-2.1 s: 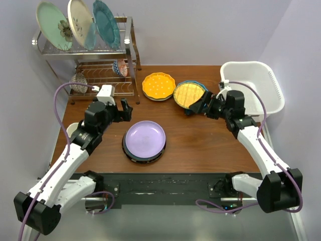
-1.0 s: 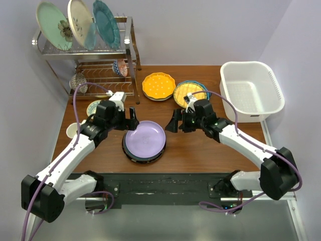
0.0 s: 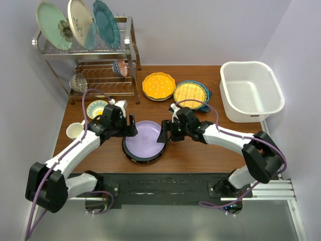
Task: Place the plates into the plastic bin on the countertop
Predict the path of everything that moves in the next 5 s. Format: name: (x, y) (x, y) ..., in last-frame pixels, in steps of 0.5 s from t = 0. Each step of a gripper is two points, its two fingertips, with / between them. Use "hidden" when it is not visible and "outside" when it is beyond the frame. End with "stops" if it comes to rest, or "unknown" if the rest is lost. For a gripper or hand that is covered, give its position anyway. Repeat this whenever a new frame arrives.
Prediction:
purple plate: (145, 139) (145, 139) (146, 139) (147, 140) (149, 140) (150, 140) (150, 141) (151, 141) (154, 141) (157, 138) (161, 134)
robot's left gripper: (123, 133)/(137, 132) (124, 136)/(136, 135) (127, 139)/(138, 138) (128, 140)/(139, 138) (130, 141)/(141, 139) (133, 141)/(143, 140) (133, 141)/(144, 140) (129, 135)/(141, 134) (124, 131)/(138, 131) (121, 130)/(136, 129) (121, 129)/(136, 128)
robot's right gripper: (158, 141)/(168, 139) (158, 140)/(169, 139) (158, 140)/(168, 138) (160, 142)/(170, 141) (160, 142)/(170, 141) (161, 140)/(167, 140) (164, 139)/(165, 139) (166, 139)/(167, 139) (169, 139)/(170, 139) (172, 138)/(173, 138) (177, 133)/(177, 133)

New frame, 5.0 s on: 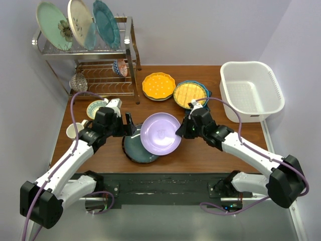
purple plate: (161, 134) (172, 121) (178, 112) (184, 101) (193, 94) (208, 88) (220, 86) (227, 86) (234, 86) (241, 86) (247, 86)
robot's left gripper: (121, 129)/(136, 128) (123, 129)/(137, 128) (125, 130)/(139, 129) (128, 131)/(141, 130) (128, 132)/(142, 132) (129, 132)/(143, 132) stops
robot's right gripper: (177, 133)/(178, 133) (187, 123)/(188, 123) (194, 114)/(195, 115) (199, 106)/(200, 106) (208, 100)/(208, 101) (221, 97)/(222, 98) (232, 97)/(232, 97) (238, 97)/(238, 98) (244, 98)/(244, 98) (248, 99)/(248, 100) (254, 99)/(254, 100)

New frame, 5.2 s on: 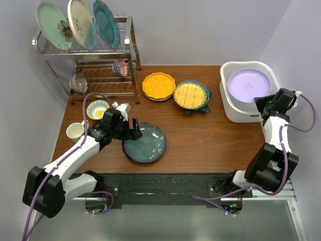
purple plate: (249, 86) (249, 88) (249, 90) (245, 96) (242, 99) stops
robot's left gripper: (128, 134)/(142, 135) (128, 134)/(142, 135) (129, 134)/(143, 135) (129, 134)/(143, 135) (129, 134)/(143, 135) (129, 135)/(143, 135) (128, 134)/(142, 135) (126, 135)/(141, 136) (123, 137)/(138, 137) (122, 140)/(137, 140) (122, 141)/(138, 140)
robot's right gripper: (256, 99)/(256, 100) (259, 101)/(259, 101) (255, 102)/(255, 104) (254, 97)/(255, 103) (252, 90)/(255, 103) (248, 88)/(251, 101) (238, 73)/(245, 84) (219, 72)/(229, 81) (198, 89)/(209, 95) (183, 108)/(194, 112) (178, 119)/(188, 122)

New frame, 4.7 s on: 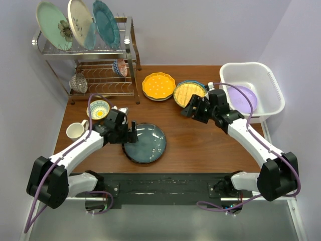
dark teal plate: (144, 143) (144, 143) (144, 143) (145, 143) (147, 143) (149, 143) (152, 143) (154, 143) (154, 143) (155, 143) (159, 142)
robot's left gripper: (122, 141)/(137, 140) (123, 141)/(138, 140) (124, 142)/(139, 141) (125, 142)/(140, 142) (127, 142)/(141, 141) (130, 143)/(143, 142) (132, 143)/(145, 142) (136, 143)/(149, 143) (134, 143)/(148, 143) (132, 141)/(146, 140) (129, 140)/(143, 139)
robot's right gripper: (181, 113)/(192, 117) (173, 123)/(184, 126) (169, 131)/(179, 134) (166, 136)/(175, 139) (165, 137)/(173, 140) (164, 140)/(171, 143) (162, 140)/(168, 144) (163, 141)/(166, 142) (165, 142)/(166, 143) (166, 142)/(167, 142) (169, 141)/(170, 142)

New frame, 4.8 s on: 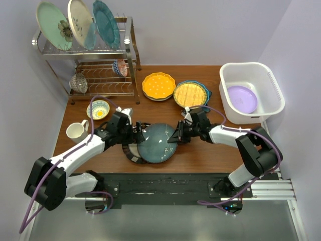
dark teal plate: (157, 143) (162, 140) (163, 124) (168, 119) (175, 115) (187, 105) (199, 97) (209, 94) (220, 89) (228, 86) (237, 86)
robot's left gripper: (129, 140)/(144, 140) (127, 137)/(142, 137) stops
robot's right gripper: (168, 142)/(169, 142) (173, 139)/(174, 139) (174, 124)/(175, 124) (179, 120)/(180, 120) (186, 117)/(187, 117) (202, 105)/(203, 106) (209, 101)/(210, 102) (217, 98)/(218, 99) (230, 96)/(230, 97) (235, 93)/(236, 94) (243, 95)/(244, 96)

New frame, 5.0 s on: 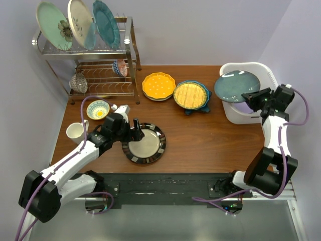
dark teal plate: (237, 86) (242, 87) (246, 88) (250, 90) (249, 91) (248, 93) (248, 93) (243, 93) (240, 91) stops
robot's right gripper: (243, 95)/(244, 96) (247, 96)/(247, 97) (251, 97)/(252, 98) (253, 98)/(253, 99) (252, 102)/(252, 103) (252, 100)/(252, 102) (252, 95)/(252, 99) (251, 92)/(251, 99) (249, 92)/(249, 99) (245, 88)/(246, 96) (230, 83)/(234, 90)

